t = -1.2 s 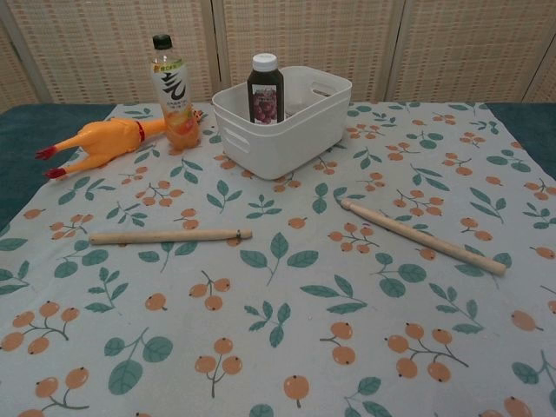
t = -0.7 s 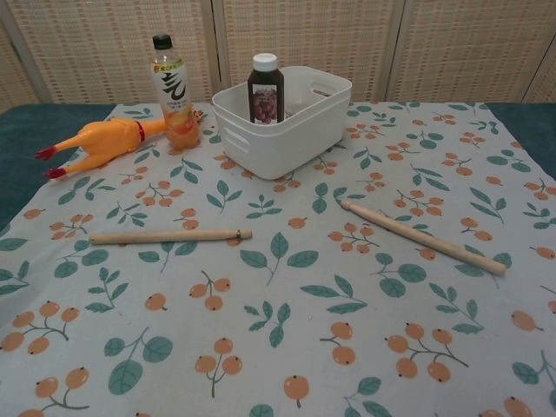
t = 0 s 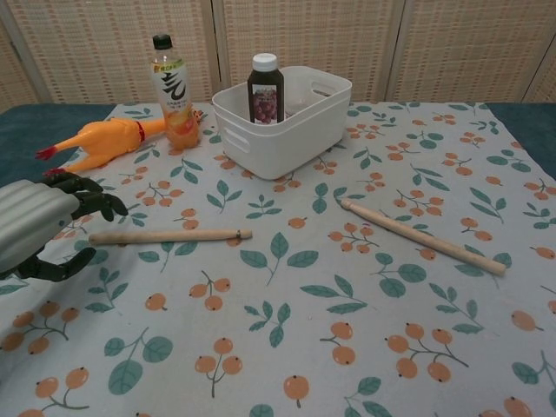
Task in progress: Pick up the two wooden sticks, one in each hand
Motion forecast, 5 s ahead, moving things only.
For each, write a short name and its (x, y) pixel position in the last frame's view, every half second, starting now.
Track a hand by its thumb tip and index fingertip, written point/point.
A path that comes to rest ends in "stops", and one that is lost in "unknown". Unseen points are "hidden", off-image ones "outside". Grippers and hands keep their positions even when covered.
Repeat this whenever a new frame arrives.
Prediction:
wooden stick with black band: (170, 236) (170, 236) (166, 237) (167, 231) (157, 218) (141, 206) (133, 203) (130, 205) stops
left robot hand: (92, 251)/(125, 213) (113, 252)/(138, 223) (124, 248)/(139, 233) (126, 244)/(140, 228) (115, 234)/(129, 216) (98, 224)/(112, 206) (90, 222)/(104, 203) (88, 224)/(102, 205) stops
right robot hand: outside outside outside outside outside (522, 246)/(489, 193) (474, 258)/(449, 222) (466, 265)/(449, 242) (463, 265)/(452, 248) (463, 266)/(455, 250) (465, 267)/(459, 252)

